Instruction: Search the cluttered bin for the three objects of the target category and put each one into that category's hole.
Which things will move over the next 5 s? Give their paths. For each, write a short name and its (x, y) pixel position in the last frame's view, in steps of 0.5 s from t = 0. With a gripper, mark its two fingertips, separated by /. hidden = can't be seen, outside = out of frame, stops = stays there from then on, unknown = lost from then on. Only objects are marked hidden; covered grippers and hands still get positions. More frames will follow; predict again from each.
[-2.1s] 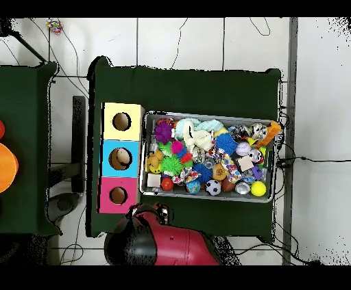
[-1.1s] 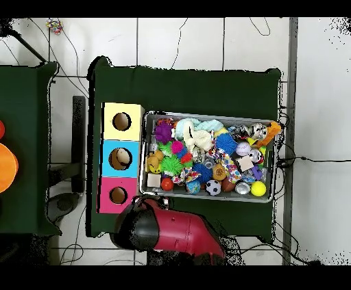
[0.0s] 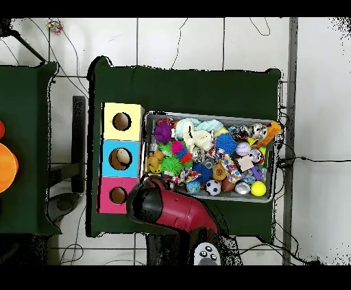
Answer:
gripper: (156, 178)/(167, 180) (160, 172)/(171, 176) (166, 166)/(175, 171) (173, 164)/(181, 170) (167, 167)/(176, 173) (161, 172)/(169, 178) (154, 174)/(162, 179) (153, 173)/(161, 179) (152, 171)/(161, 177) (149, 170)/(157, 176) (148, 166)/(156, 172)

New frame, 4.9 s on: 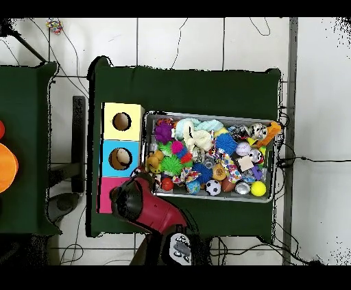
gripper: (148, 166)/(156, 173) (148, 158)/(156, 165) (151, 157)/(159, 164) (157, 159)/(165, 166) (156, 162)/(164, 168) (154, 162)/(162, 169) (155, 161)/(163, 167) (152, 159)/(160, 165) (151, 158)/(159, 164) (152, 154)/(160, 160) (153, 151)/(161, 156)

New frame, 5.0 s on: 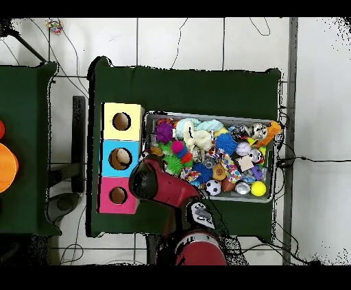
small tan plush animal: (154, 156) (154, 155) (154, 155) (153, 151) (151, 149) (150, 152) (131, 166) (116, 174) (118, 174) (123, 175) (126, 176)
gripper: (153, 151)/(161, 156) (157, 152)/(158, 153) (157, 152)/(158, 153) (155, 147)/(157, 148) (161, 140)/(163, 141) (161, 144)/(163, 145) (134, 165)/(136, 166) (119, 171)/(122, 172) (123, 171)/(125, 171) (126, 172)/(128, 173) (131, 172)/(133, 173)

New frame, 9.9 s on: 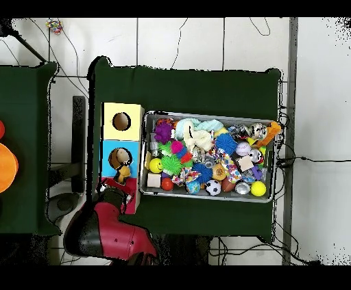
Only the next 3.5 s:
small tan plush animal: (122, 175) (122, 175) (123, 178) (122, 182) (119, 190) (117, 192) stops
gripper: (126, 172)/(128, 173) (126, 172)/(128, 173) (127, 173)/(129, 174) (126, 178)/(127, 179) (121, 188)/(124, 189) (117, 188)/(128, 193) (117, 188)/(127, 192) (116, 193)/(127, 198)

